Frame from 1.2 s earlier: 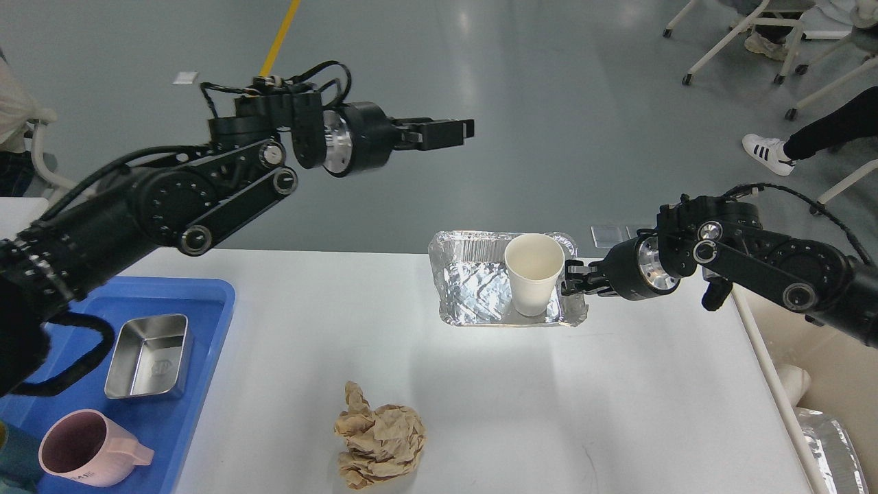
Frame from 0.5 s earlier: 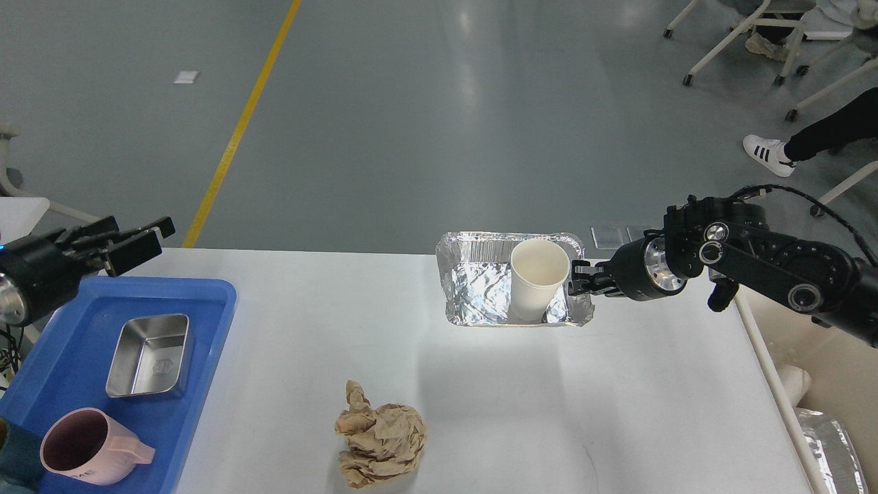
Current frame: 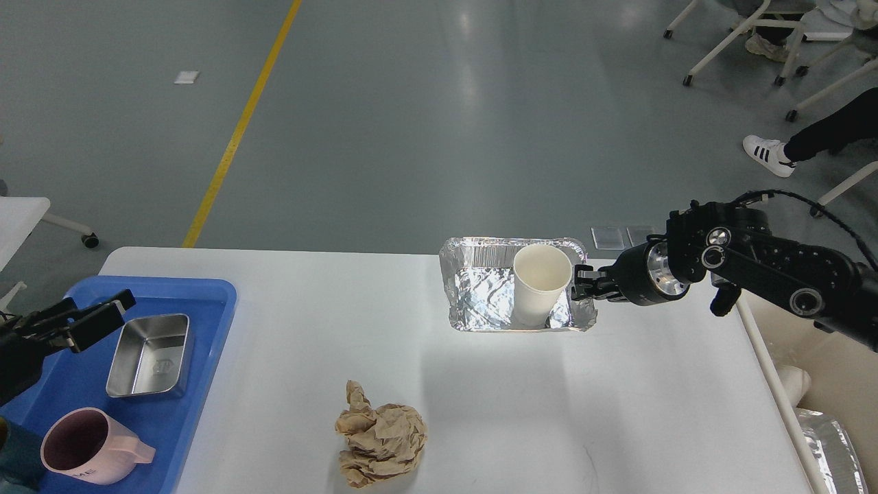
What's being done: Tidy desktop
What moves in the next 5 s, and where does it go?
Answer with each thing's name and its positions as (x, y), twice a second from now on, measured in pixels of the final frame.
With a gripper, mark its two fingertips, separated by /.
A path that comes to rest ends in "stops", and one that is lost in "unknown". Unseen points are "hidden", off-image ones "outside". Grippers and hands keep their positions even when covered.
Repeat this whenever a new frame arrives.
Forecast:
aluminium foil tray: (517, 284) (519, 285) (522, 288) (523, 290) (521, 289) (518, 288) (512, 288) (512, 285) (511, 284) (508, 277) (505, 266)
white paper cup: (540, 283) (540, 284) (544, 286) (545, 289) (544, 289) (540, 287) (534, 286) (534, 284) (534, 282) (538, 263) (545, 243)
crumpled brown paper: (380, 440) (380, 440) (380, 440) (381, 447) (377, 435) (354, 366) (331, 245) (398, 226) (458, 251) (468, 248) (461, 243)
robot's left gripper: (129, 289)/(74, 298) (201, 323)/(154, 333) (334, 364)/(297, 374) (379, 428)/(350, 430) (371, 447)/(371, 447) (337, 358)/(337, 358) (301, 208)/(300, 208) (374, 209)/(373, 209) (449, 239)/(445, 240) (481, 234)/(445, 246) (458, 180)/(428, 203)
robot's right gripper: (569, 292)/(569, 292) (570, 295)/(570, 295) (574, 298)/(574, 298) (575, 302)/(575, 302) (572, 300)/(572, 300) (569, 298)/(569, 298) (564, 297)/(564, 297) (563, 296)/(563, 296) (562, 294)/(562, 294) (562, 292)/(562, 292) (559, 278)/(559, 278)

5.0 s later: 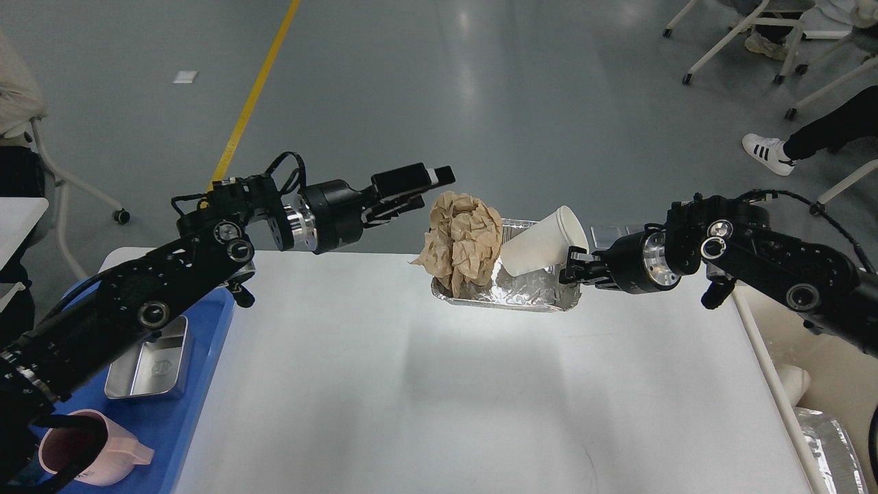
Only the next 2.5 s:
aluminium foil tray: (505, 266) (567, 259) (700, 248) (781, 307) (808, 376) (834, 445)
white paper cup: (545, 243) (611, 235) (755, 230) hidden hidden hidden
crumpled brown paper: (461, 243) (531, 217) (682, 185) (765, 239) (783, 306) (801, 372)
robot's left gripper: (459, 182)/(429, 204) (202, 56)/(246, 113) (104, 181)/(174, 205) (165, 192)/(226, 215) (189, 201)/(246, 227) (185, 200)/(242, 227)
robot's right gripper: (559, 278)/(559, 278) (594, 258)/(594, 258) (743, 263)/(743, 263) (876, 309)/outside outside (752, 183)/(729, 235)

